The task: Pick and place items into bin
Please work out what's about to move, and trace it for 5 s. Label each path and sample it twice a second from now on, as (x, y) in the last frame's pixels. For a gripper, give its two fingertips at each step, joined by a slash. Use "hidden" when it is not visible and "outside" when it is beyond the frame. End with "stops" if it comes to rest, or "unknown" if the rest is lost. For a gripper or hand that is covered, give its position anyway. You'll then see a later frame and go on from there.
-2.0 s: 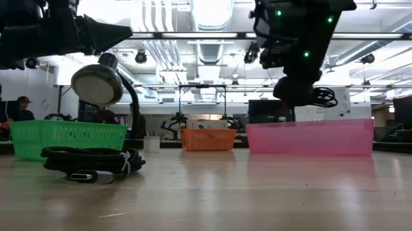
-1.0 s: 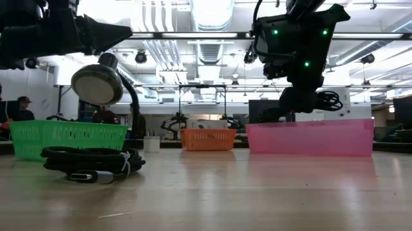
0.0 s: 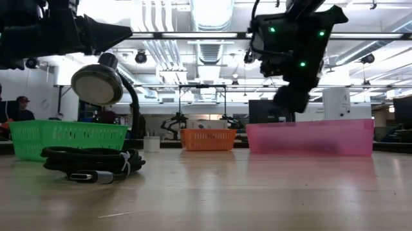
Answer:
robot's left gripper: (130, 31)/(129, 29) (130, 31)/(129, 29) (130, 31)/(129, 29) (130, 32)/(129, 30) (130, 32)/(129, 30) (137, 31)/(136, 29) (171, 42)/(170, 41) (170, 48)/(171, 39) (166, 56)/(168, 39) (120, 108)/(122, 97) (123, 127)/(128, 122)
robot's right gripper: (292, 113)/(295, 107) (229, 107)/(231, 105) (190, 65)/(189, 65) (222, 56)/(221, 56) (278, 28)/(277, 29) (280, 28)/(279, 28) (276, 57)/(277, 56) (276, 55)/(276, 55) (275, 61)/(276, 60) (275, 62)/(276, 62) (275, 65)/(276, 64)

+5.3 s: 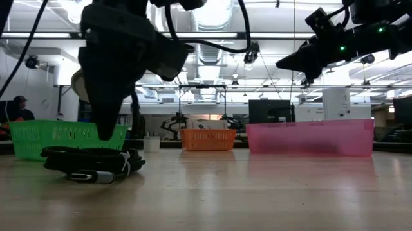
black coiled cable with white tie: (93, 164) (93, 164) (93, 164) (89, 163) (79, 162) (105, 113) (162, 65) (190, 53) (193, 51) stops
robot's left gripper: (111, 134)/(111, 130) (97, 138)/(94, 135) (94, 153)/(91, 152) (97, 157)/(94, 156) (85, 165)/(83, 165) (108, 125)/(108, 125) (166, 61)/(166, 61) (186, 47)/(186, 47) (187, 42)/(188, 42) stops
robot's right gripper: (276, 66)/(276, 65) (276, 67)/(276, 66) (276, 67)/(276, 66) (276, 67)/(276, 66) (276, 67)/(276, 66) (276, 68)/(277, 67) (276, 68)/(277, 68) (270, 43)/(269, 43) (256, 53)/(253, 55) (226, 41)/(222, 46) (212, 38)/(210, 45)

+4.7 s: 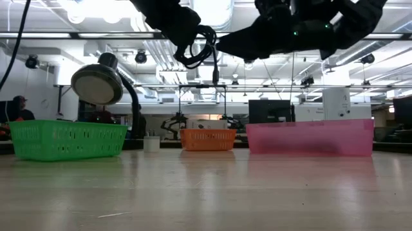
black coiled cable with white tie: (196, 49) (197, 52) (208, 55) (211, 55) (212, 57) (214, 61) (223, 70) (237, 75) (251, 80) (268, 84) (284, 90)
robot's left gripper: (188, 40)/(188, 41) (188, 42)/(188, 42) (201, 45)/(201, 46) (202, 42)/(202, 43) (202, 41)/(203, 42) (200, 39)/(205, 44) (188, 29)/(195, 37) (166, 16)/(174, 21) (159, 11)/(165, 17) (155, 12)/(161, 19) (155, 12)/(162, 18)
robot's right gripper: (218, 42)/(215, 47) (212, 36)/(210, 43) (212, 38)/(210, 45) (212, 46)/(212, 52) (212, 52)/(212, 52) (213, 58)/(213, 59) (219, 68)/(220, 68) (230, 73)/(230, 73) (246, 79)/(246, 79) (269, 81)/(270, 81) (279, 91)/(279, 91)

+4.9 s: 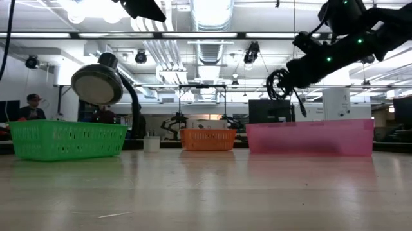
black coiled cable with white tie: (283, 87) (288, 104) (298, 110) (310, 110) (308, 116) (307, 124) (308, 132) (309, 140) stops
robot's left gripper: (155, 12)/(162, 19) (155, 12)/(162, 19) (155, 13)/(162, 19) (155, 13)/(161, 19) (154, 16)/(160, 23) (154, 18)/(160, 25) (153, 18)/(159, 25) (153, 18)/(159, 25) (165, 26)/(169, 26) (183, 15)/(181, 17) (188, 7)/(188, 8)
robot's right gripper: (277, 85)/(277, 85) (282, 102)/(282, 102) (291, 111)/(292, 111) (307, 112)/(307, 111) (303, 110)/(306, 108) (294, 103)/(300, 99) (291, 85)/(297, 80) (241, 59)/(241, 59) (242, 63)/(242, 63) (243, 68)/(243, 68) (243, 68)/(243, 68)

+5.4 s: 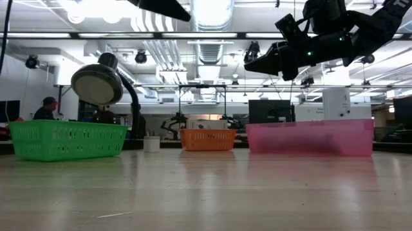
robot's left gripper: (187, 16)/(187, 16) (177, 44)/(178, 45) (156, 59)/(152, 56) (58, 3)/outside outside outside outside outside outside outside outside

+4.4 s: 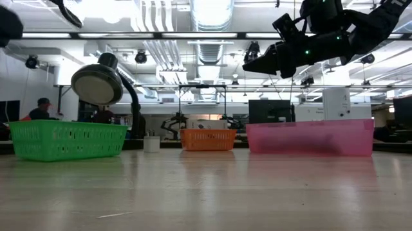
robot's left gripper: outside outside outside outside outside outside outside outside (58, 92)/(70, 91) (70, 95)/(84, 96) (71, 95)/(87, 96)

